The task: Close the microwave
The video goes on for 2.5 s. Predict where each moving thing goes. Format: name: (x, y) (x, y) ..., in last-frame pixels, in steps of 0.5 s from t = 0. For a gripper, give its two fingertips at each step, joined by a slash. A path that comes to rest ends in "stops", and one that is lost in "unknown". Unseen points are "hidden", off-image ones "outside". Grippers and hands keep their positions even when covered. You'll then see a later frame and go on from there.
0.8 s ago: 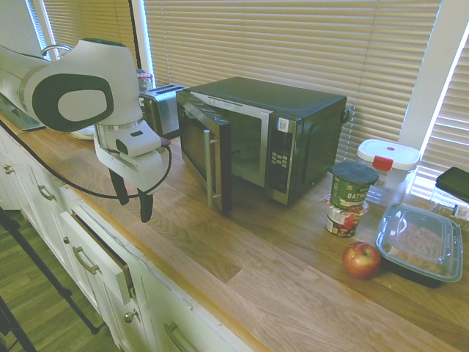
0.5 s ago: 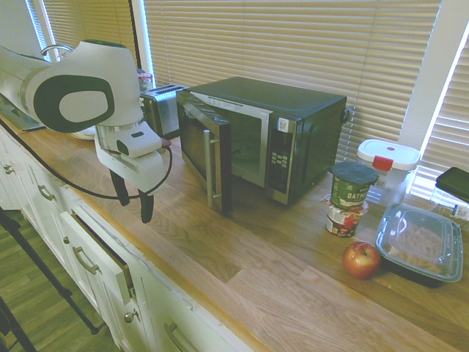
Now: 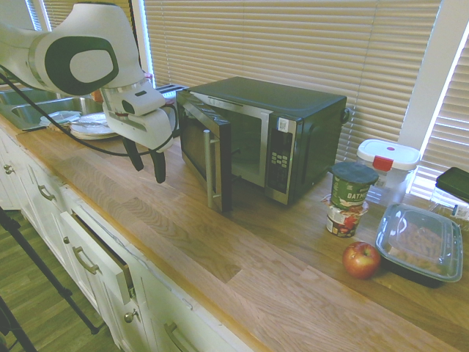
black microwave door: (202, 145) (206, 144) (210, 144) (219, 140) stops
gripper: (161, 179)/(143, 168) (185, 153)/(167, 145) (220, 138)/(202, 130) (235, 131)/(217, 122) (237, 131)/(219, 122) (217, 153)/(199, 143)

